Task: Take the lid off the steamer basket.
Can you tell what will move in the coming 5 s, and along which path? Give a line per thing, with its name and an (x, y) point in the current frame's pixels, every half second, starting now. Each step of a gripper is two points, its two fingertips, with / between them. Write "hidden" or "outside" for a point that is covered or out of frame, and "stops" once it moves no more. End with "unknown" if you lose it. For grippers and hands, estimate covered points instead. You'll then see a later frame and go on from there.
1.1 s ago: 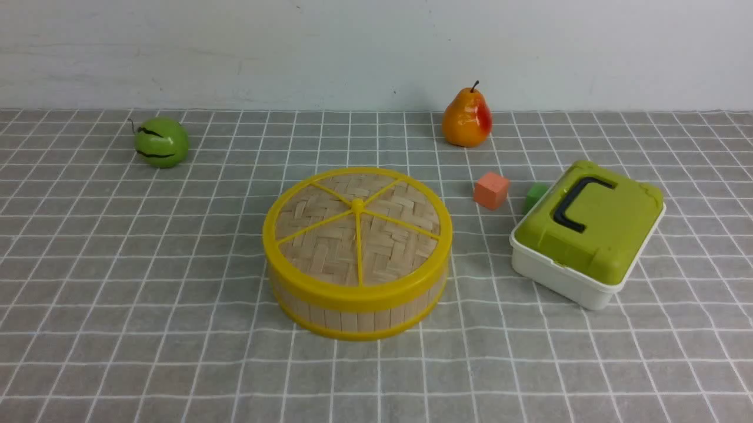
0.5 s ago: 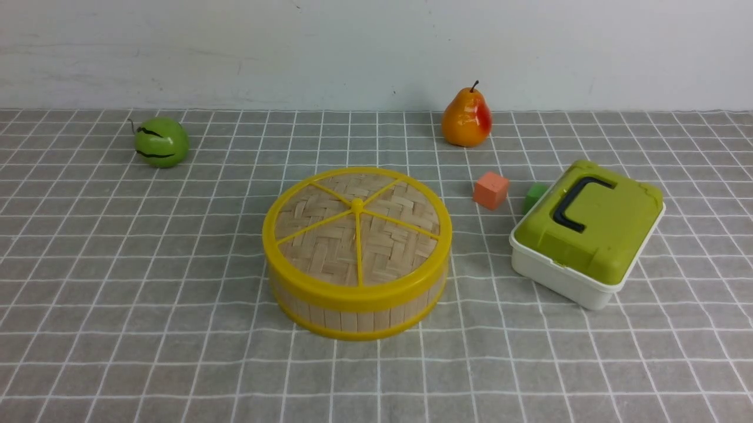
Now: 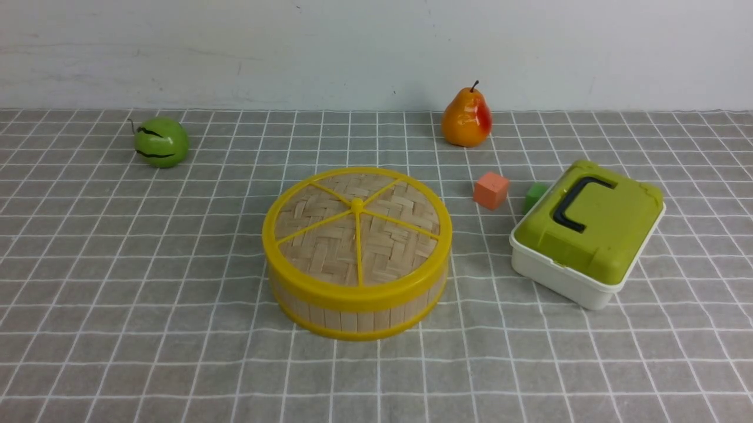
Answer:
yellow-rimmed woven bamboo steamer lid: (358, 235) (358, 235) (358, 235) (358, 235) (358, 235) (358, 235) (358, 235) (358, 235) (340, 171) (227, 80) (101, 185)
robot's left gripper: outside outside outside outside outside (314, 98)/(315, 98) (350, 174)/(384, 187) (349, 198)/(370, 208) (347, 201)/(357, 205) outside (104, 188)/(116, 187)

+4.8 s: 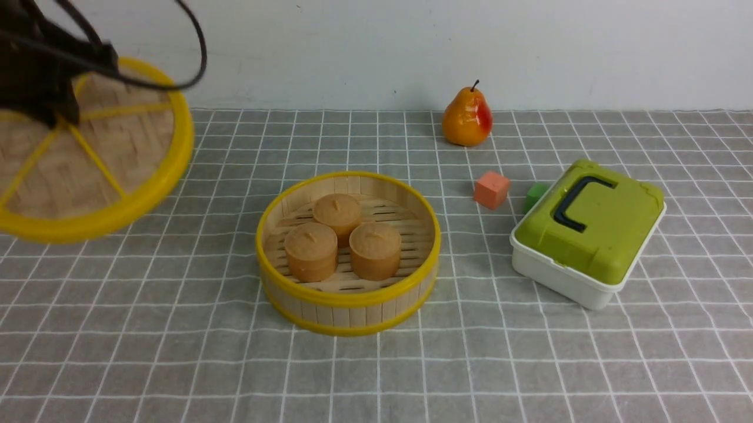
yellow-rimmed woven bamboo steamer lid: (75, 149) (152, 257) stops
robot's left gripper: (51, 92)/(65, 92) (142, 232)/(156, 230) (115, 74)/(132, 69) outside outside outside outside outside stops

